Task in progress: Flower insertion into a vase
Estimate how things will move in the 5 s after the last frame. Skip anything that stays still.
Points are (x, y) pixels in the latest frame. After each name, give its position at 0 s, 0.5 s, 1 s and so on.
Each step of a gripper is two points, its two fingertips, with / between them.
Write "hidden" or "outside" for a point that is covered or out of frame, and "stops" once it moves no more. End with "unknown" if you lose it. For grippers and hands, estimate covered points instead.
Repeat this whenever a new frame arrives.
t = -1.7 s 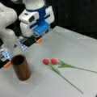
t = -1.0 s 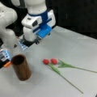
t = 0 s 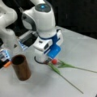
red tulip: (61, 75) (61, 75) (61, 75) (61, 75) (61, 75) (61, 75) (61, 75) (61, 75) (61, 75) (60, 71) (58, 64)
gripper: (48, 61)/(56, 53) (51, 65)/(59, 56) (55, 73)/(62, 64) (55, 75)/(63, 66) (57, 79)/(64, 70) (57, 80)/(64, 71) (57, 81)/(64, 72) (59, 80)/(64, 74) (61, 77)/(62, 76) (60, 71)/(61, 71) (59, 65)/(59, 65)

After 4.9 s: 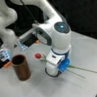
red tulip: (59, 66) (52, 59) (44, 52) (26, 46) (14, 44) (8, 43) (4, 44) (2, 44) (2, 45) (1, 44) (1, 44)
gripper: (59, 67)/(60, 67) (55, 59)/(55, 59) (45, 52)/(46, 52) (30, 46)/(30, 46) (13, 46)/(14, 45) (10, 45)/(10, 45) (3, 44)/(3, 44) (2, 45)/(2, 44) (1, 45)/(1, 45) outside outside

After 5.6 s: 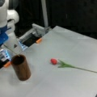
red tulip: (2, 43) (1, 44) (2, 41) (4, 43) (6, 47) (8, 49) (10, 49) stops
gripper: outside outside outside (1, 40)/(2, 40) (3, 44)/(4, 44) (7, 50)/(8, 50) (8, 53)/(11, 51) (6, 55)/(15, 49) (14, 54)/(25, 46) (32, 51)/(41, 42) (51, 51)/(59, 42)

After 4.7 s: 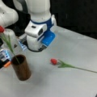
gripper: (40, 50)/(49, 41) (56, 51)/(63, 42) (66, 54)/(73, 45) (73, 58)/(80, 49) (75, 61)/(82, 52) (74, 65)/(81, 56) (74, 67)/(81, 59) (74, 69)/(81, 61) (74, 69)/(81, 61) (74, 71)/(80, 63) (74, 71)/(80, 63)

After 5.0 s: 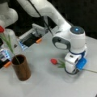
red tulip: (73, 67) (73, 67) (76, 67) (76, 66) (75, 56) (74, 49) (72, 44) (67, 39) (62, 37) (47, 33) (32, 30)
gripper: (74, 71)/(80, 63) (75, 70)/(79, 65) (77, 69)/(78, 68) (78, 67)/(78, 67) (77, 58)/(77, 57) (76, 50)/(77, 50) (74, 45)/(74, 45) (67, 41)/(68, 41) (62, 38)/(63, 38) (51, 33)/(52, 32) (33, 30)/(33, 30)

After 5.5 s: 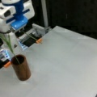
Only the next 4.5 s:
red tulip: (11, 49) (9, 50) (8, 51) (7, 52) stops
red tulip: (17, 27) (7, 31) (4, 34) (2, 36) (1, 36) (1, 37) (2, 39) (4, 41) (6, 42) (7, 42)
gripper: (21, 31)/(21, 31) (10, 34)/(11, 33) (4, 36)/(4, 36) (2, 38)/(3, 37) (1, 37)/(2, 37) outside (0, 38)/(1, 38) (0, 39)/(1, 39) (2, 41)/(3, 41) (5, 41)/(6, 41)

